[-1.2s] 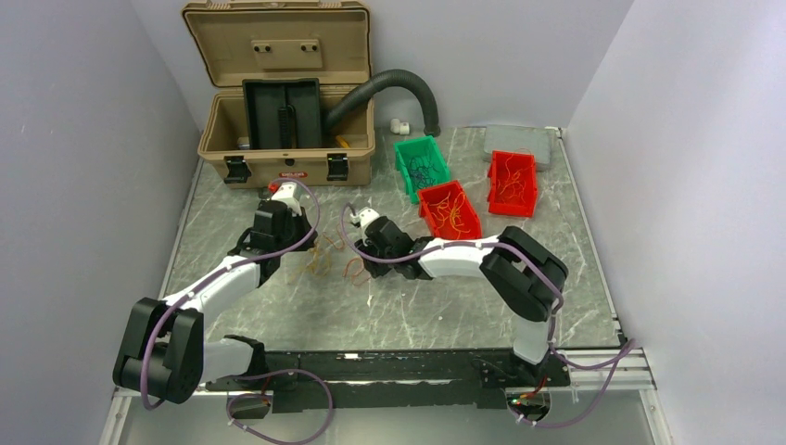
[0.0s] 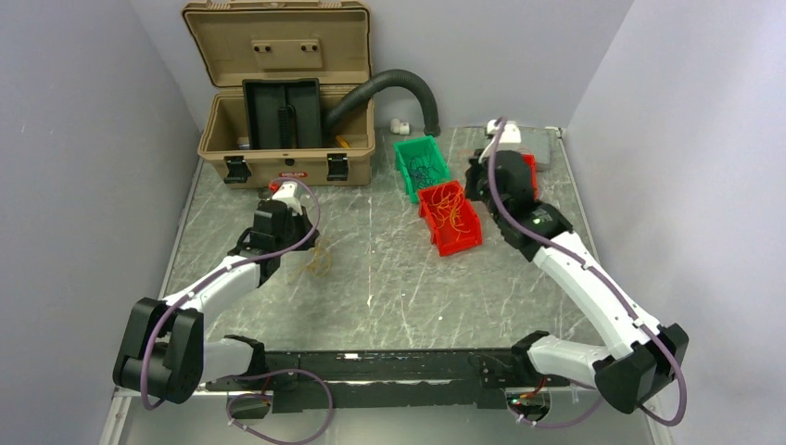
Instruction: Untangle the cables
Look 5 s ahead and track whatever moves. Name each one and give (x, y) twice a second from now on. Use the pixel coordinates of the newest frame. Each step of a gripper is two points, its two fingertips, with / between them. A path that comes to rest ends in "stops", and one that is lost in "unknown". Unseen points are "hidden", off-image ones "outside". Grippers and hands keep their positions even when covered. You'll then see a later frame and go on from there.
yellow cable: (317, 261) (362, 239) (414, 217) (449, 207) (456, 207) (454, 213) (452, 219) stops
orange cable: (457, 203) (493, 185) (509, 185) stops
robot's left gripper: (318, 232)/(318, 232) (361, 225)/(361, 225) (428, 186)/(428, 186) (464, 180)/(464, 180) (475, 171)/(475, 171) (472, 172)/(472, 172) (450, 194)/(454, 195) (426, 193)/(454, 203) (378, 170)/(411, 182) (319, 214)/(352, 218) (304, 217)/(338, 219)
robot's right gripper: (469, 172)/(469, 172) (533, 144)/(533, 144) (525, 155)/(525, 155) (519, 185)/(519, 186) (521, 189)/(522, 189) (519, 185)/(523, 187) (518, 152)/(545, 164) (507, 144)/(537, 158) (539, 152)/(560, 173) (548, 178)/(554, 206) (546, 163)/(546, 189)

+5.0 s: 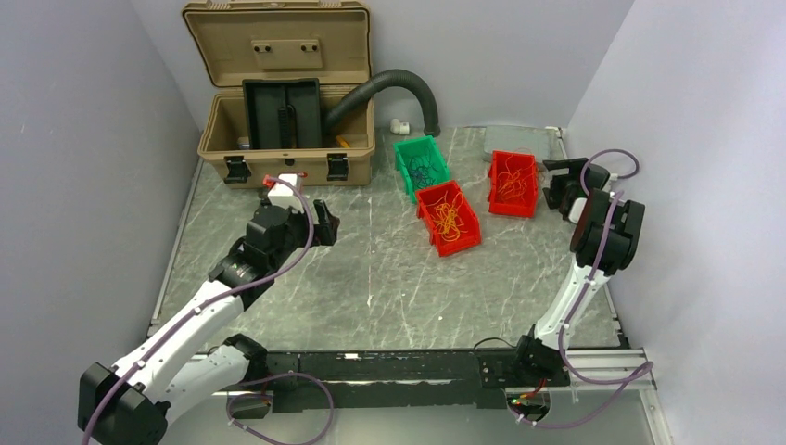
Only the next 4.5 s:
robot's left gripper: (304, 218)/(338, 219) (303, 218)/(337, 219) (303, 218)/(337, 219) (305, 219)/(339, 221) (305, 221)/(339, 222) (306, 229)/(339, 230) (298, 231)/(332, 235) (257, 227)/(293, 223) (235, 234)/(269, 232) (229, 221)/(265, 216)
robot's right gripper: (545, 162)/(545, 188) (537, 172)/(537, 172) (543, 142)/(543, 142) (503, 168)/(503, 168) (502, 156)/(519, 178) (503, 201)/(532, 214) (502, 222)/(535, 227) stops

